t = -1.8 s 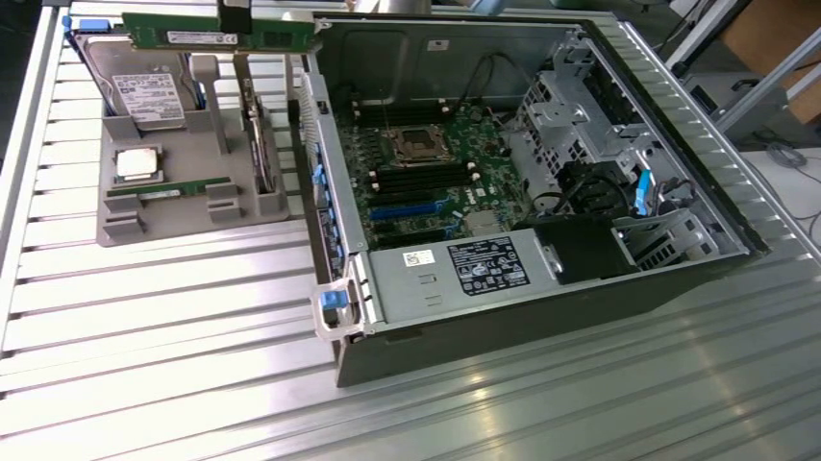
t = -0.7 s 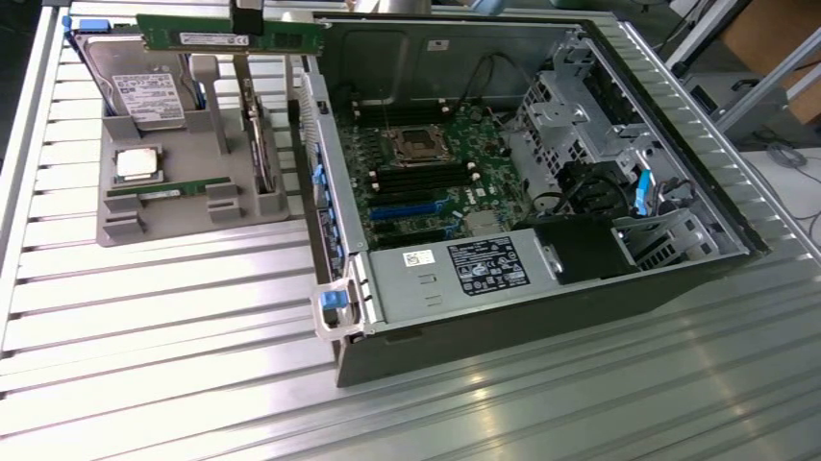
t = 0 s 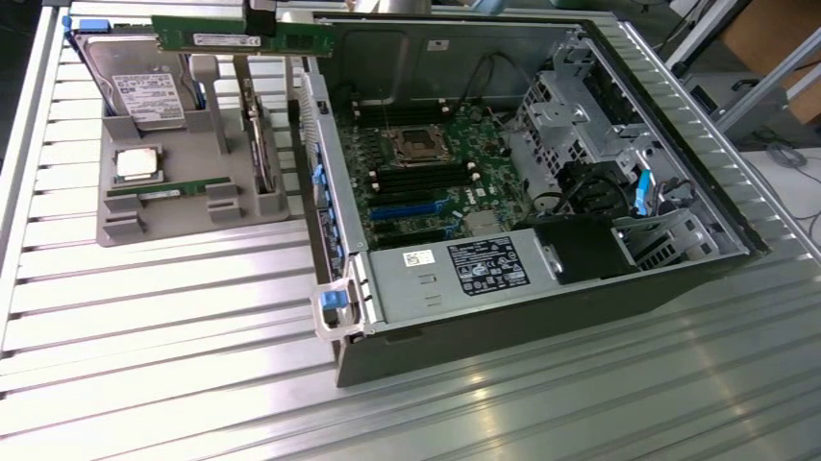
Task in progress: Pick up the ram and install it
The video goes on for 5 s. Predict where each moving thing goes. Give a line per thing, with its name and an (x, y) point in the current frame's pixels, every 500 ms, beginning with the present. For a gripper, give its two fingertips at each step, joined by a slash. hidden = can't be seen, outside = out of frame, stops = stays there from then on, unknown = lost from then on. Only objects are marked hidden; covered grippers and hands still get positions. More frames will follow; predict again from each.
green RAM stick: (245, 36) (257, 37) (266, 37) (275, 37) (289, 38) (303, 39) (317, 40) (330, 41) (339, 42) (347, 43) (355, 44)
black robot gripper: (260, 36)/(260, 28) (273, 37)/(273, 29) (283, 38)/(283, 30) (291, 38)/(291, 31) (306, 39)/(305, 31) (320, 40)/(318, 32) (334, 41)/(333, 33) (347, 42)/(346, 34) (355, 44)/(354, 36) (363, 44)/(361, 37) (371, 45)/(369, 37)

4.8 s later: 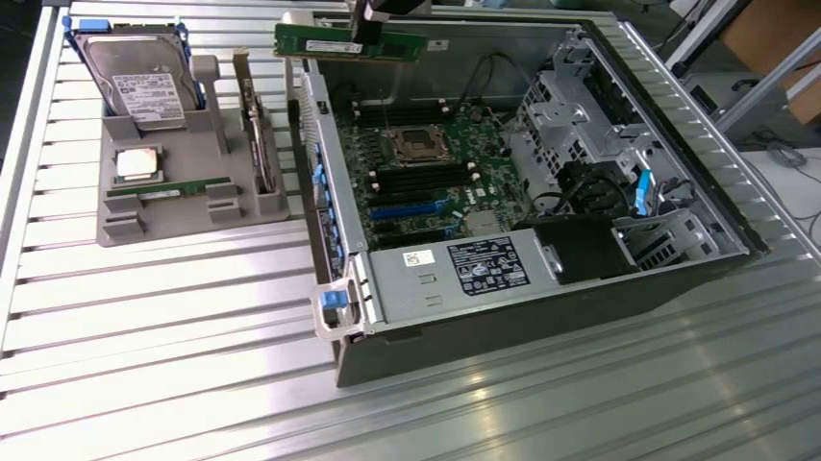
green RAM stick: (351, 44) (360, 45) (369, 46) (379, 47) (388, 47) (396, 48) (404, 49) (411, 50) (421, 50) (430, 52) (442, 55)
black robot gripper: (367, 45)/(366, 37) (377, 45)/(375, 38) (386, 46)/(384, 38) (396, 47)/(393, 39) (405, 48)/(403, 41) (414, 49)/(411, 42) (422, 50)/(418, 42) (429, 51)/(426, 43) (439, 52)/(435, 44) (447, 53)/(444, 45) (459, 54)/(455, 48)

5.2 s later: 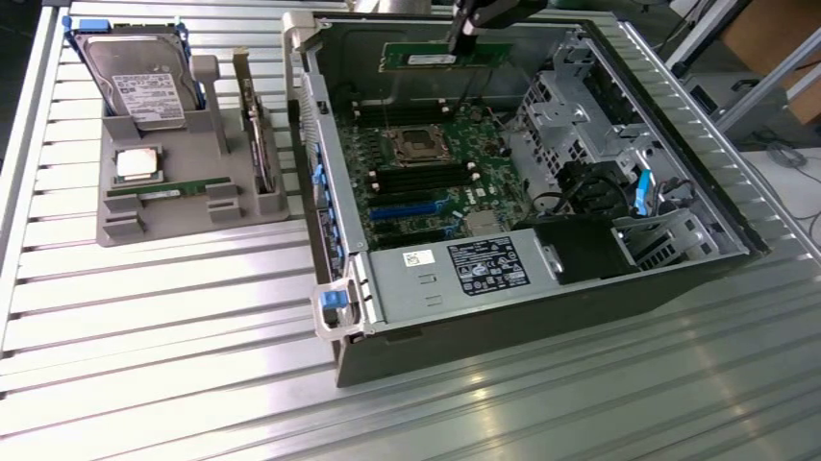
green RAM stick: (446, 56) (452, 57) (458, 57) (463, 58) (468, 58) (472, 58) (476, 59) (482, 59) (487, 59) (491, 60) (494, 60)
black robot gripper: (463, 55)/(459, 49) (468, 55)/(464, 49) (474, 56)/(470, 49) (479, 56)/(475, 50) (484, 56)/(480, 50) (488, 57)/(484, 50) (492, 57)/(488, 51) (497, 58)/(493, 51) (501, 58)/(497, 51) (505, 58)/(502, 51) (510, 58)/(506, 51)

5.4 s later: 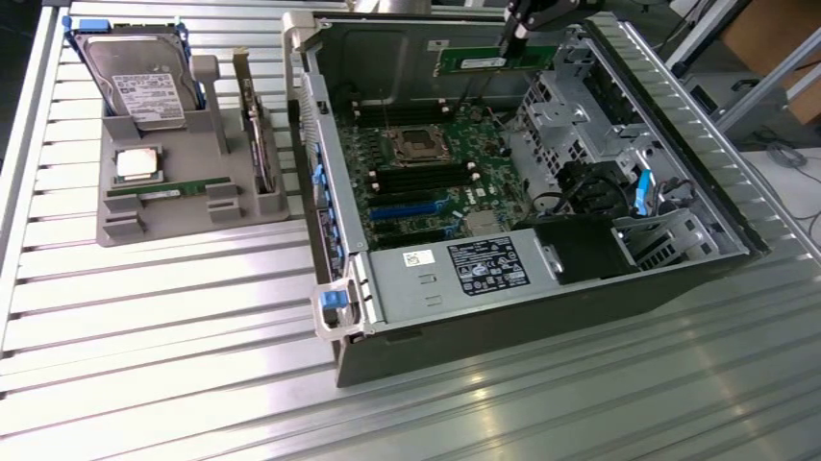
green RAM stick: (496, 60) (503, 60) (508, 60) (510, 60) (509, 62) (506, 65) (503, 68) (499, 72) (497, 76) (494, 80) (492, 84)
black robot gripper: (512, 58)/(508, 51) (518, 59)/(514, 52) (524, 59)/(520, 53) (526, 59)/(522, 53) (523, 60)/(520, 54) (520, 62)/(516, 56) (517, 66)/(513, 60) (514, 70)/(511, 64) (512, 74)/(508, 68) (509, 78)/(505, 72) (506, 82)/(503, 75)

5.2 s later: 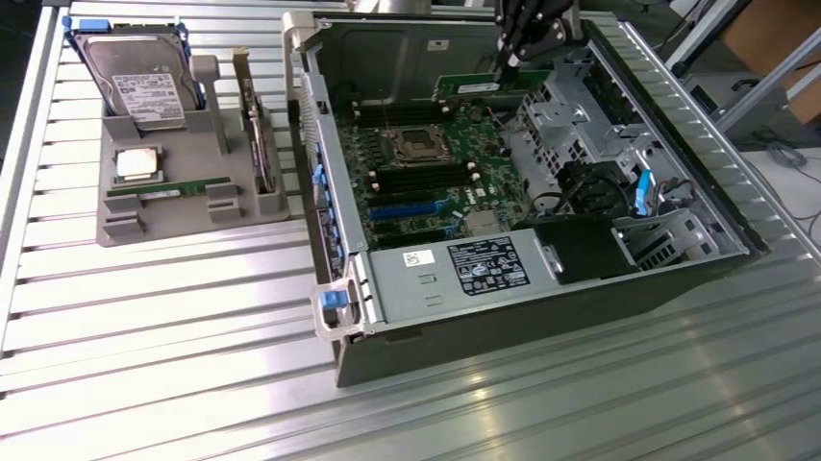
green RAM stick: (491, 86) (489, 89) (488, 92) (486, 95) (485, 98) (483, 100) (482, 103) (482, 105) (481, 108) stops
black robot gripper: (505, 83)/(502, 77) (504, 86)/(500, 80) (502, 89)/(498, 83) (500, 92)/(496, 86) (499, 95)/(495, 89) (498, 98)/(494, 91) (496, 100)/(493, 94) (495, 103)/(492, 96) (494, 106)/(490, 99) (492, 109)/(488, 102) (491, 112)/(487, 105)

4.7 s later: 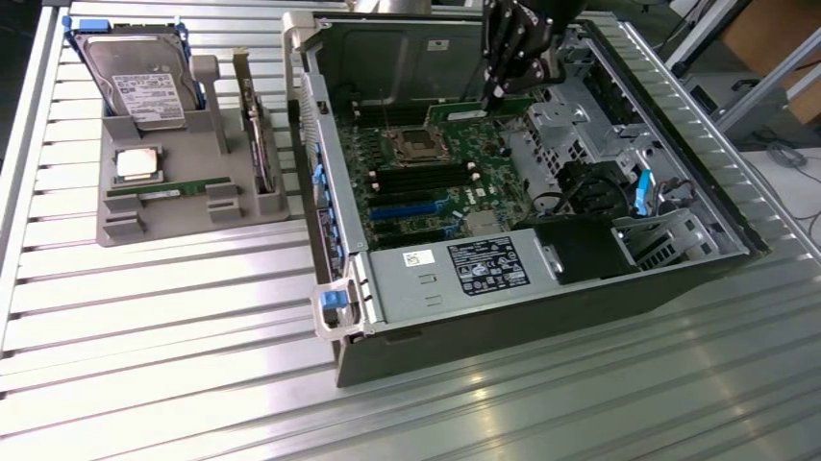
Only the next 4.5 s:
green RAM stick: (478, 111) (477, 114) (476, 117) (475, 120) (474, 122) (473, 125) (472, 128) (471, 130) stops
black robot gripper: (491, 110)/(488, 104) (490, 112)/(486, 106) (489, 115)/(485, 108) (488, 118)/(484, 111) (486, 120)/(483, 114) (485, 123)/(482, 117) (484, 126)/(481, 120) (483, 128)/(480, 122) stops

